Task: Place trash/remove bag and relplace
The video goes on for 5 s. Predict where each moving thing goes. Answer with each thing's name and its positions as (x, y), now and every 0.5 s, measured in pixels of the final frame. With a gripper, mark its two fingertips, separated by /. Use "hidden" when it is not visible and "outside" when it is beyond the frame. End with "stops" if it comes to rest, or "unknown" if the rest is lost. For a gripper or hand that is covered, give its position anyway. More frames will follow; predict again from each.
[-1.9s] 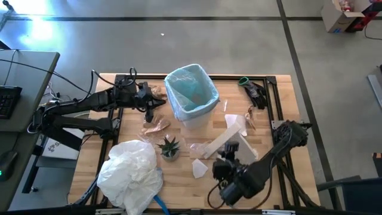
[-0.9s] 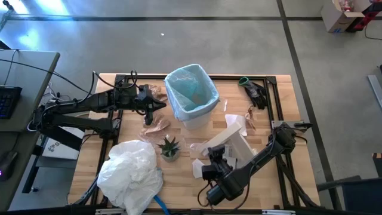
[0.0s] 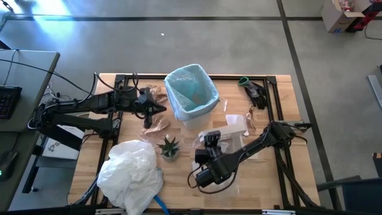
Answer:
white bin lid with swing flap: (227, 139) (227, 138) (227, 137) (227, 137) (227, 134) (228, 131) (229, 128) (230, 126) stops
folded white paper: (237, 124) (237, 124) (237, 124) (237, 124) (237, 124) (238, 122) (238, 120) (238, 117) (240, 113) stops
robot's left gripper: (166, 109)/(166, 109) (166, 110)/(166, 110) (166, 111)/(166, 111) (166, 111)/(166, 111) (166, 111)/(166, 111) (166, 111)/(166, 111) (166, 111)/(166, 111) (166, 111)/(166, 111) (166, 111)/(166, 111) (166, 111)/(166, 111) (177, 134)/(177, 134)
robot's right gripper: (205, 136)/(205, 136) (201, 134)/(201, 134) (206, 147)/(206, 144) (208, 146)/(210, 139) (212, 139)/(212, 133) (208, 130)/(209, 125) (206, 128)/(207, 124) (206, 119)/(207, 114) (208, 121)/(208, 121) (201, 132)/(201, 132) (203, 146)/(203, 146)

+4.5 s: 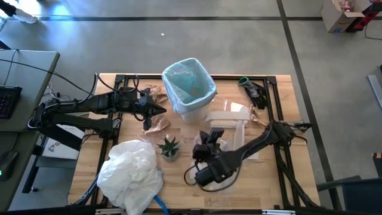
white bin lid with swing flap: (231, 125) (231, 125) (231, 125) (231, 125) (231, 125) (231, 125) (231, 126) (230, 128) (223, 127) (216, 126) (205, 124)
robot's left gripper: (166, 111)/(166, 111) (177, 134)/(177, 134) (194, 131)/(194, 135) (194, 132)/(193, 137) (193, 134)/(192, 139) (193, 133)/(192, 138) (192, 133)/(192, 138) (192, 133)/(192, 138) (193, 134)/(193, 138) (189, 134)/(187, 139) (179, 139)/(176, 144)
robot's right gripper: (201, 132)/(201, 132) (203, 146)/(203, 146) (210, 162)/(214, 157) (228, 176)/(233, 171) (241, 147)/(247, 144) (239, 135)/(246, 133) (240, 133)/(246, 132) (243, 130)/(243, 130) (239, 129)/(239, 129) (237, 123)/(237, 123) (224, 120)/(224, 120)

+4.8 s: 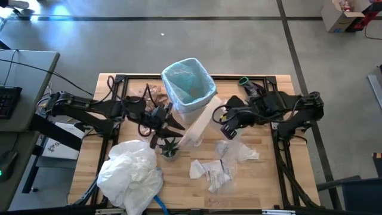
white bin lid with swing flap: (207, 123) (203, 125) (204, 125) (204, 124) (202, 120) (202, 125) (204, 125) (204, 122) (200, 110) (195, 97) (185, 87)
white bin with blue liner: (189, 90) (189, 90) (189, 90) (189, 90) (189, 90) (189, 90) (189, 90) (189, 89) (184, 84) stops
robot's left gripper: (184, 131)/(183, 136) (177, 148)/(173, 152) (188, 154)/(185, 158) (181, 152)/(177, 158) (175, 140)/(170, 152) (181, 136)/(176, 148) (193, 140)/(189, 151) (192, 141)/(190, 147) (190, 131)/(188, 137) (188, 122)/(186, 129) (176, 115)/(175, 123)
robot's right gripper: (227, 119)/(227, 119) (223, 121)/(223, 121) (223, 120)/(223, 120) (223, 120)/(223, 120) (223, 120)/(223, 120) (223, 120)/(223, 120) (223, 119)/(223, 119) (222, 120)/(223, 118) (229, 116)/(234, 111) (236, 128)/(240, 123) (224, 116)/(230, 113)

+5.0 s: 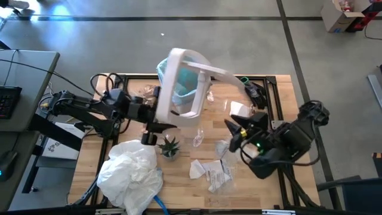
white bin lid with swing flap: (186, 87) (182, 86) (180, 84) (180, 78) (181, 78) (181, 79) (181, 80) (181, 80) (181, 78) (186, 75) (190, 64)
robot's left gripper: (178, 116)/(176, 124) (172, 117)/(170, 125) (176, 115)/(176, 123) (175, 104)/(174, 112) (178, 105)/(177, 113) (180, 107)/(179, 115) (187, 107)/(184, 119) (185, 107)/(183, 119) (188, 96)/(187, 107) (179, 99)/(180, 108) (166, 91)/(169, 99)
robot's right gripper: (225, 118)/(230, 114) (208, 96)/(214, 94) (200, 87)/(205, 85) (205, 91)/(210, 89) (201, 90)/(205, 88) (194, 86)/(196, 85) (197, 85)/(199, 85) (196, 88)/(197, 87) (198, 83)/(199, 82) (202, 73)/(202, 73) (205, 66)/(206, 66)

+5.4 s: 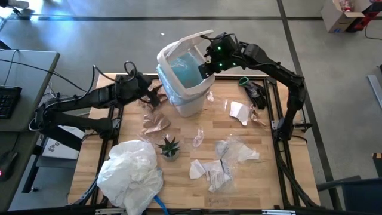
white bin lid with swing flap: (186, 66) (187, 66) (192, 66) (194, 68) (196, 72) (200, 70) (204, 70) (207, 70) (207, 71) stops
white bin with blue liner: (184, 84) (187, 83) (194, 84) (198, 85) (203, 86) stops
robot's left gripper: (156, 76)/(162, 82) (164, 73)/(168, 78) (168, 75)/(172, 80) (168, 75)/(172, 80) (169, 73)/(173, 79) (168, 69)/(172, 75) (172, 62)/(176, 67) (181, 63)/(184, 67) stops
robot's right gripper: (201, 70)/(202, 69) (203, 67)/(204, 67) (207, 69)/(209, 68) (209, 73)/(211, 73) (210, 79)/(212, 78) (216, 73)/(218, 72) (220, 75)/(222, 75) (224, 80)/(226, 79) (222, 82)/(224, 81) (220, 85)/(223, 84) (220, 87)/(223, 86)

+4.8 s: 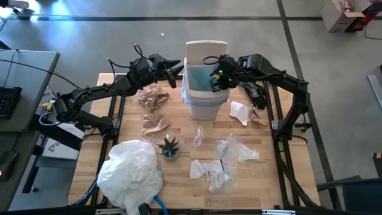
white bin lid with swing flap: (206, 72) (205, 74) (206, 77) (207, 77) (206, 77) (209, 76) (211, 77) (212, 77) (213, 77) (214, 75) (214, 73)
robot's left gripper: (181, 61)/(184, 66) (180, 61)/(184, 66) (180, 62)/(184, 66) (182, 64)/(185, 68) (182, 64)/(185, 68) (187, 67)/(190, 71) (188, 65)/(191, 70) (188, 66)/(191, 70) (189, 67)/(192, 71) (188, 61)/(191, 66) (194, 60)/(198, 64)
robot's right gripper: (220, 86)/(223, 85) (217, 89)/(223, 87) (219, 91)/(225, 89) (220, 89)/(226, 87) (220, 88)/(227, 85) (224, 86)/(231, 84) (225, 84)/(232, 82) (224, 83)/(234, 80) (223, 85)/(233, 83) (223, 79)/(233, 78) (223, 83)/(233, 81)

